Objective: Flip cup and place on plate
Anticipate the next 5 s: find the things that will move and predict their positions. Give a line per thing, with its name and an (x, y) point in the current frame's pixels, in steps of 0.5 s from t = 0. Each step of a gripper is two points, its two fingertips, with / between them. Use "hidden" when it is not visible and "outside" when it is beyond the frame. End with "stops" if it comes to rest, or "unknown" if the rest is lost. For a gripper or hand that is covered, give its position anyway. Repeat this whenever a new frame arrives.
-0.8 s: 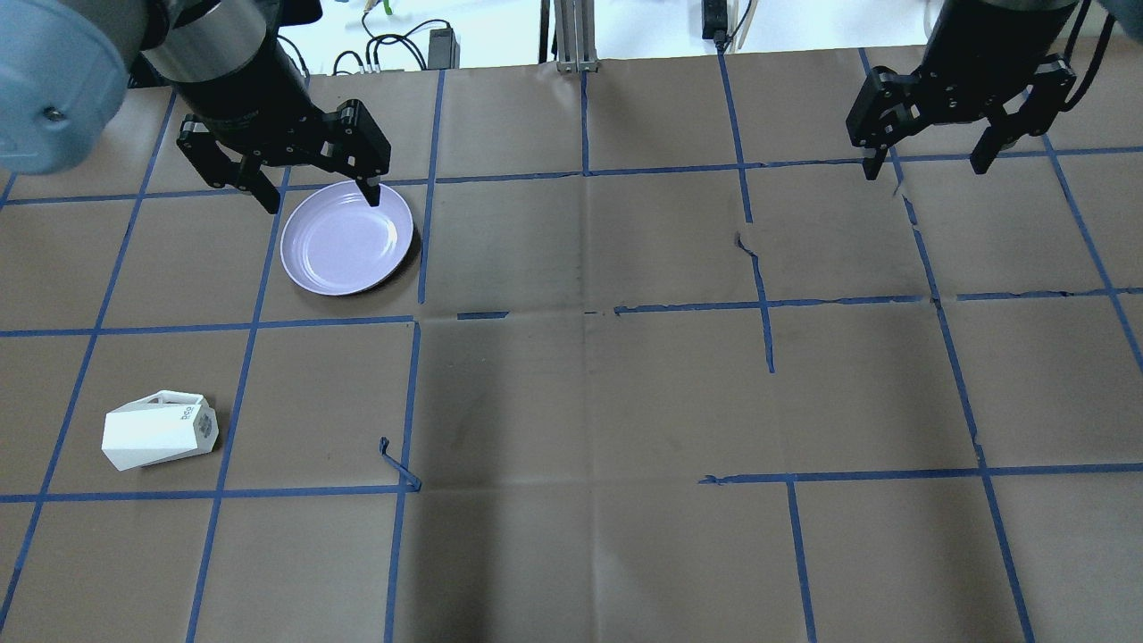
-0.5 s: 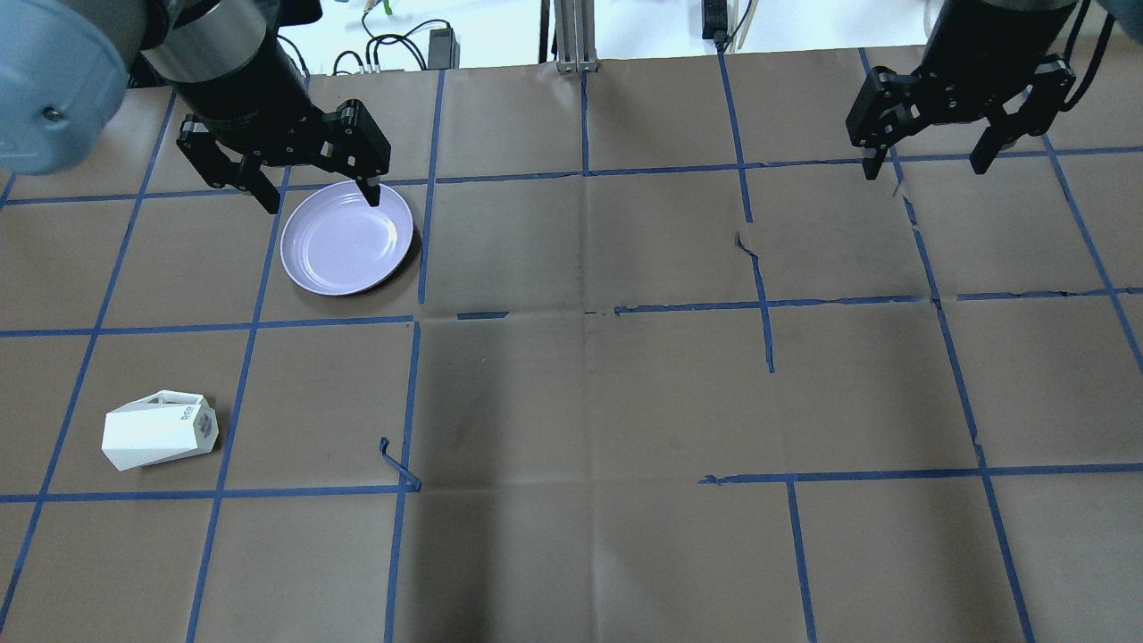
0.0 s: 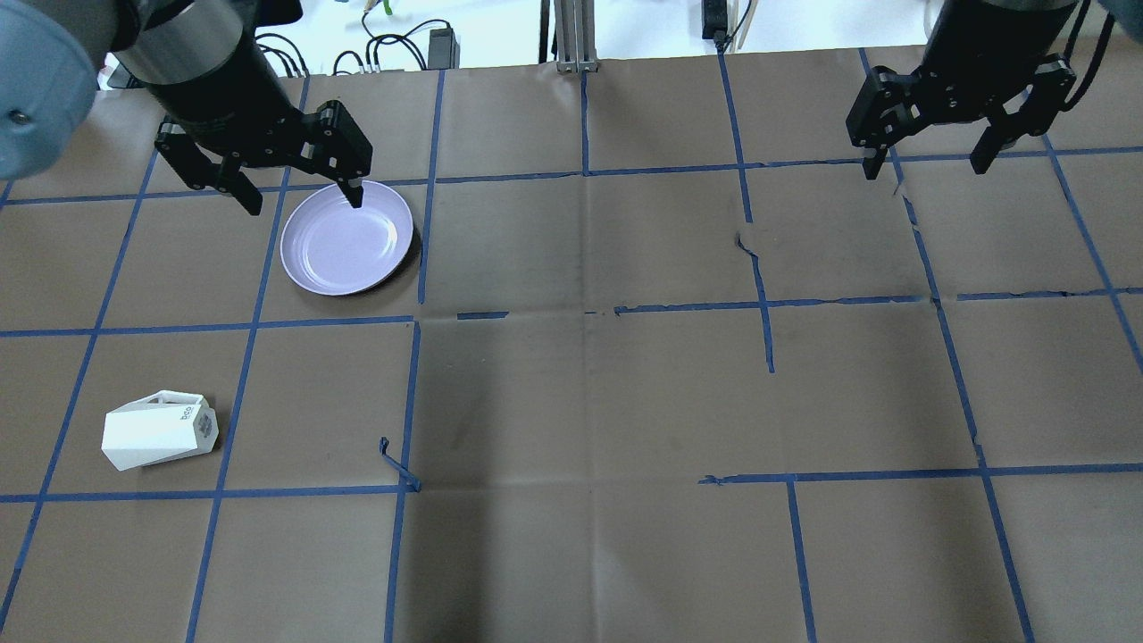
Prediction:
white faceted cup: (159, 430) (159, 430) (159, 430) (159, 430) (159, 430) (159, 430) (159, 430) (159, 427) (149, 419) (98, 385) (96, 294)
robot's left gripper: (253, 210)/(345, 204) (109, 220)/(199, 213) outside/(35, 265) outside/(26, 354) (54, 405)/(55, 394) (116, 418)/(98, 409) (137, 419)/(110, 407) (144, 418)/(132, 414) (118, 405)/(116, 404) (43, 345)/(43, 344) (79, 251)/(82, 249)

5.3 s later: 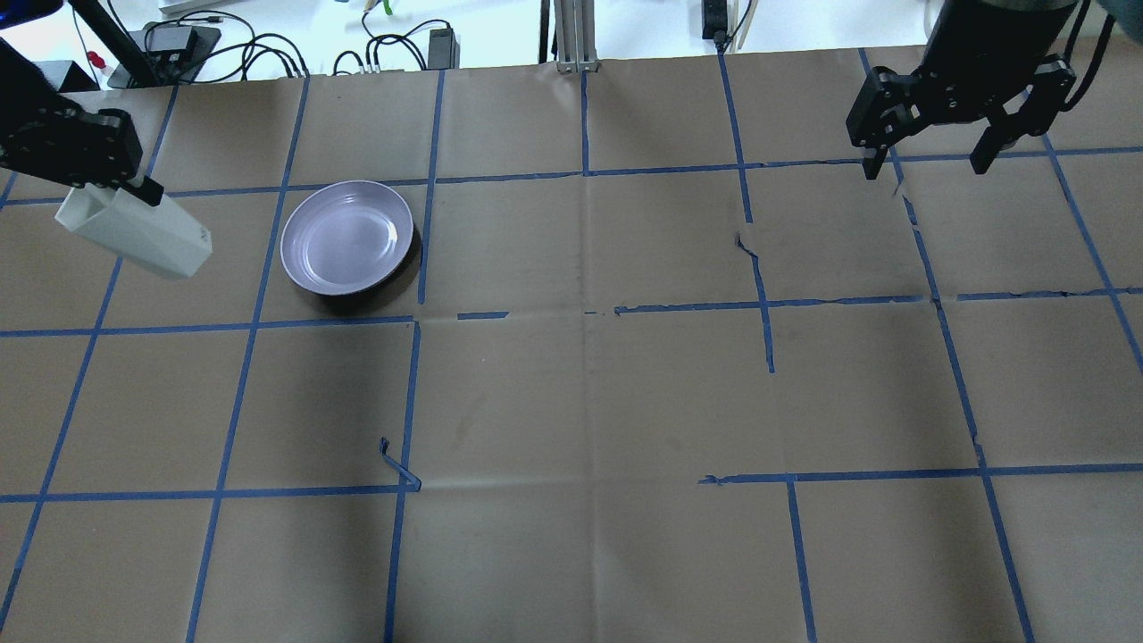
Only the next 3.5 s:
white faceted cup: (136, 230) (205, 180) (274, 130) (314, 180) (336, 216) (346, 226) stops
robot's left gripper: (155, 204)/(160, 203) (293, 141)/(297, 141) (315, 106)/(319, 107) (341, 158)/(345, 158) (362, 204)/(366, 204) (364, 212)/(369, 212) (333, 194)/(382, 200) (292, 178)/(361, 186)

